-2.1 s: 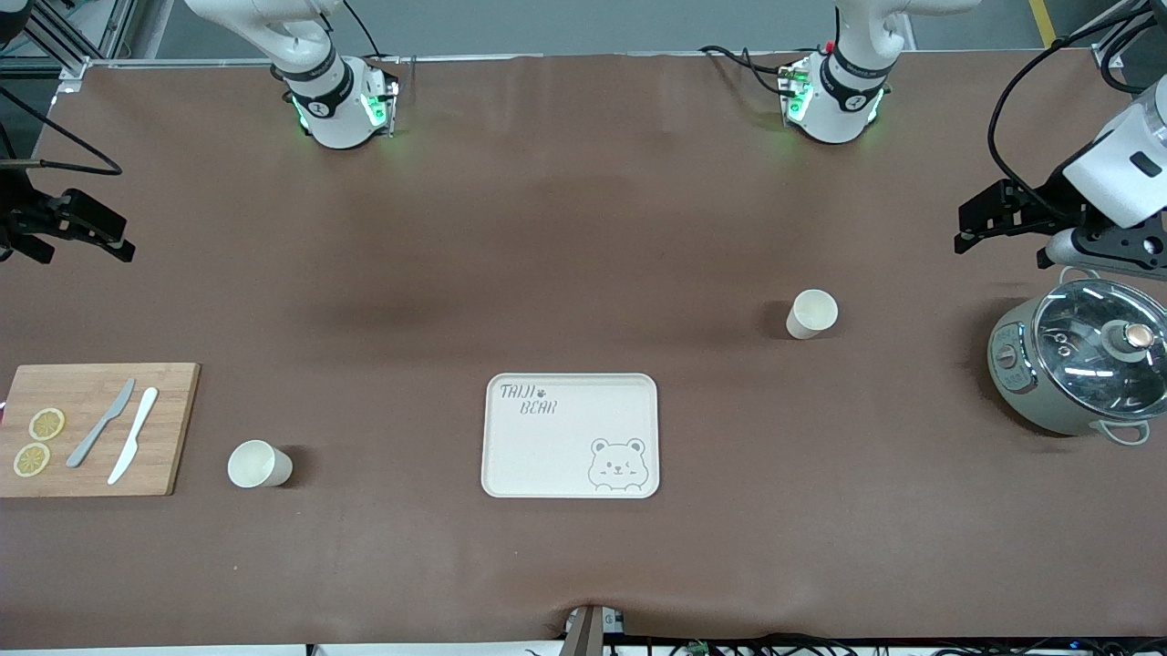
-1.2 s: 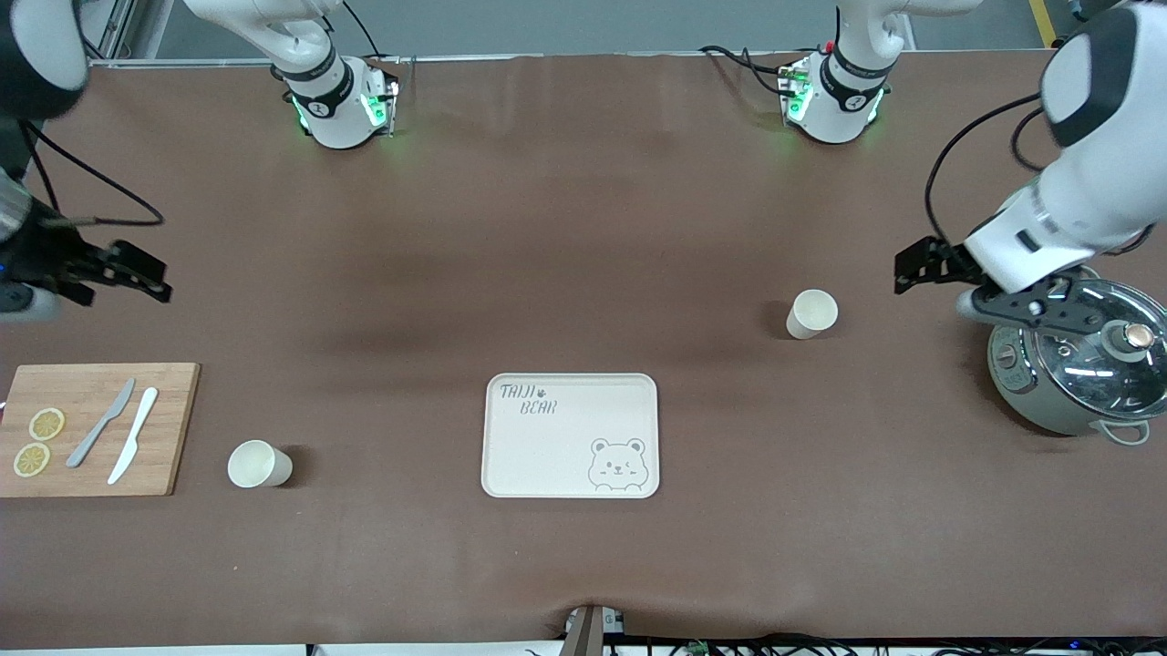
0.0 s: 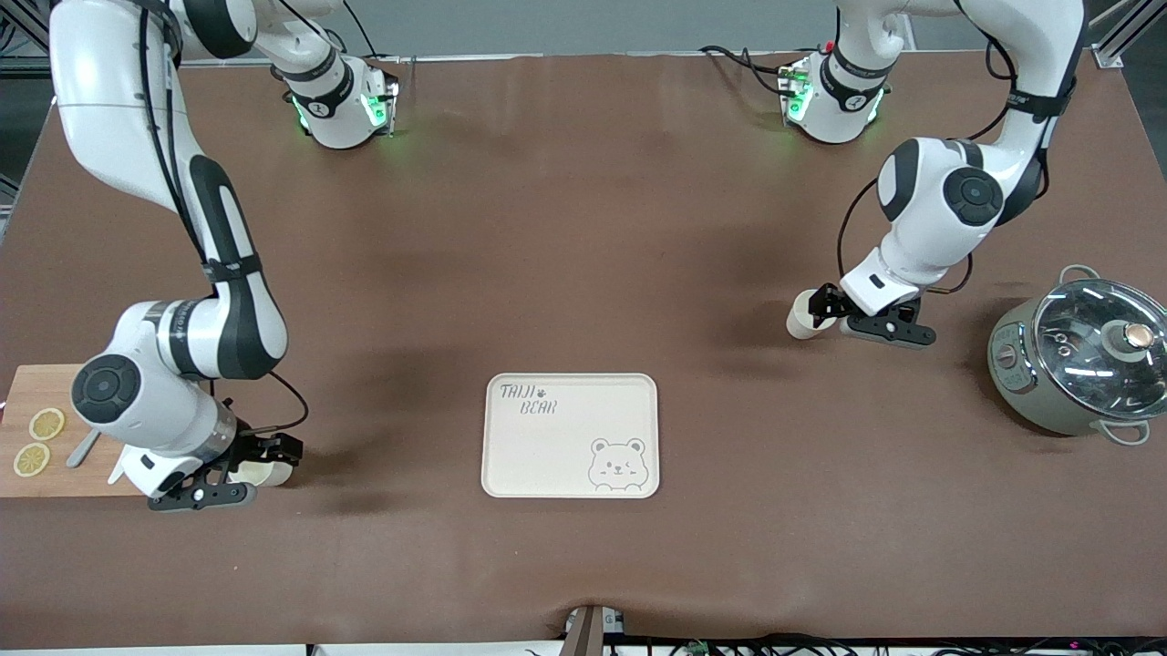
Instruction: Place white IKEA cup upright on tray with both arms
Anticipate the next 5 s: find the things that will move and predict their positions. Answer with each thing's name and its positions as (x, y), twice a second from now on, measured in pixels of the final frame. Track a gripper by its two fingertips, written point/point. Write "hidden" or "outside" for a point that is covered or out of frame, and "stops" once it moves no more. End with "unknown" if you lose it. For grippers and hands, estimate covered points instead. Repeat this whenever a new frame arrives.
white cup: (259, 465) (259, 465) (259, 465) (262, 466) (289, 467) (356, 457) (418, 447) (469, 437) (501, 431) (510, 429) (514, 428)
white cup: (811, 313) (811, 313) (811, 313) (811, 316) (801, 325) (768, 339) (724, 360) (656, 398) (614, 416) (602, 413) (598, 412)
robot's left gripper: (816, 325)/(866, 335) (809, 321)/(858, 330) (804, 324)/(852, 333) (810, 330)/(835, 335) (823, 337)/(825, 337) (803, 353)/(806, 353) (737, 365)/(739, 365) (674, 413)/(677, 413) (618, 430)/(620, 430) (613, 421)/(615, 421) (611, 417)/(613, 417)
robot's right gripper: (238, 466)/(294, 461) (253, 473)/(306, 467) (269, 472)/(294, 468) (280, 472)/(281, 471) (305, 477)/(307, 477) (367, 466)/(369, 466) (437, 446)/(439, 446) (488, 440)/(490, 441) (517, 436)/(519, 436) (527, 431)/(529, 431) (515, 429)/(541, 432)

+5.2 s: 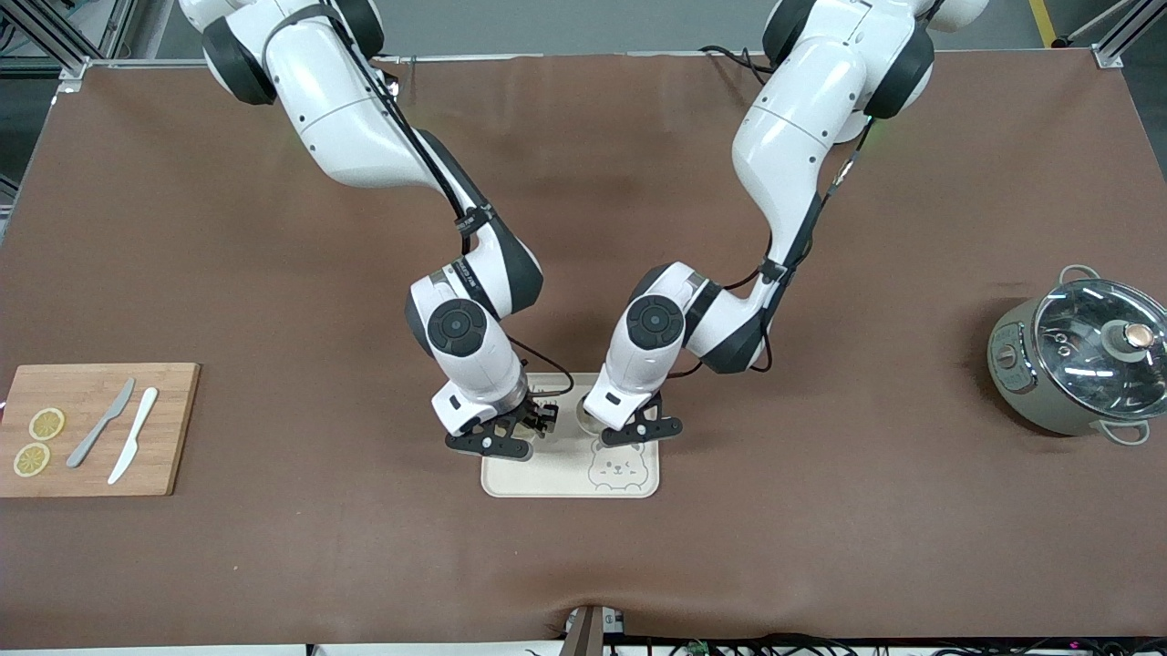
robot's left gripper: (609, 418)/(615, 417) (602, 427)/(642, 419) (612, 419)/(663, 408) (670, 413)/(731, 407) (800, 430)/(869, 432) (904, 441)/(974, 453) (925, 398)/(993, 411) (922, 320)/(989, 334) (948, 271)/(1019, 285) (972, 247)/(1048, 263) (976, 252)/(1054, 267)
robot's right gripper: (513, 429)/(543, 432) (492, 439)/(531, 445) (435, 449)/(479, 460) (315, 460)/(373, 470) (218, 443)/(279, 456) (163, 419)/(226, 432) (108, 389)/(173, 399) (63, 333)/(133, 337) (61, 283)/(130, 285) (58, 260)/(129, 257) (52, 255)/(123, 252)

